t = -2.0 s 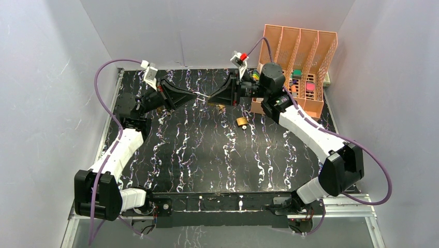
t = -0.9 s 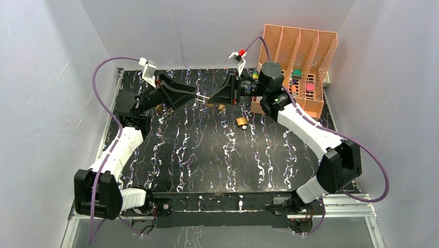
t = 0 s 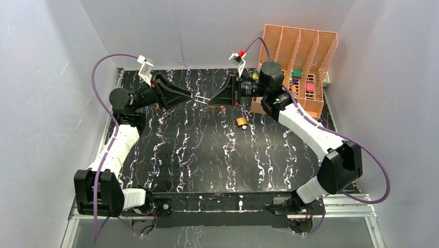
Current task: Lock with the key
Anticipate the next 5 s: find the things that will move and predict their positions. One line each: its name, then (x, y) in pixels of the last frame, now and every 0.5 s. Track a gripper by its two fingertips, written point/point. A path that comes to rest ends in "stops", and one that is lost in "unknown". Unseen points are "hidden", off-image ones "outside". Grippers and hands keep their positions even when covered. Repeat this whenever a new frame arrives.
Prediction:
long-shackle brass padlock: (206, 101) (206, 101) (206, 101) (207, 102) (207, 102) (208, 101) (209, 101) (208, 97) (213, 94) stops
robot's left gripper: (191, 92)/(191, 96) (191, 93)/(191, 97) (194, 95)/(194, 98) (196, 96)/(195, 98) (199, 99)/(199, 99) (202, 98)/(202, 99) (202, 97)/(201, 98) (201, 95)/(201, 95) (214, 106)/(214, 106) (215, 104)/(215, 104) (218, 104)/(217, 104)
robot's right gripper: (208, 102)/(208, 101) (208, 102)/(208, 101) (208, 101)/(208, 100) (208, 101)/(208, 100) (208, 102)/(208, 101) (209, 102)/(209, 101) (209, 102)/(208, 101) (208, 95)/(208, 94) (204, 82)/(204, 81) (204, 80)/(204, 79) (206, 79)/(206, 78)

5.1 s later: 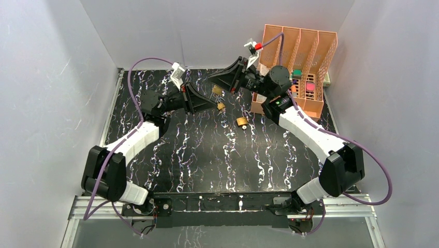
long-shackle brass padlock: (215, 92) (213, 92) (211, 95) (208, 97) (201, 100) (185, 99) hidden hidden hidden hidden hidden
robot's left gripper: (218, 104)/(217, 104) (217, 104)/(217, 105) (214, 105)/(214, 106) (209, 108)/(209, 108) (196, 106)/(196, 107) (182, 107)/(183, 106) (177, 119)/(178, 119) (179, 117)/(180, 117) (176, 119)/(177, 119) (175, 114)/(177, 114) (169, 110)/(180, 109)
robot's right gripper: (206, 79)/(207, 78) (202, 81)/(202, 80) (200, 83)/(201, 82) (215, 80)/(216, 80) (223, 75)/(223, 75) (199, 98)/(199, 98) (190, 105)/(190, 105) (186, 106)/(186, 106) (185, 110)/(185, 110) (179, 107)/(189, 105) (195, 90)/(208, 87)

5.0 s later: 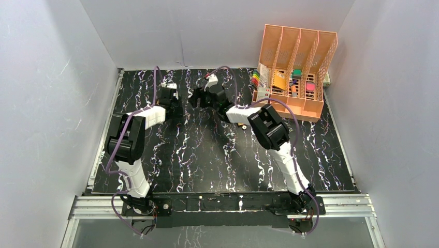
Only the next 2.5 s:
robot's left gripper: (172, 114)/(180, 114) (163, 99)/(181, 97) (169, 103)/(187, 103) (171, 107)/(189, 107) stops
robot's right gripper: (189, 99)/(200, 97) (202, 88)/(216, 84) (209, 107)/(221, 101) (212, 110)/(224, 105) stops

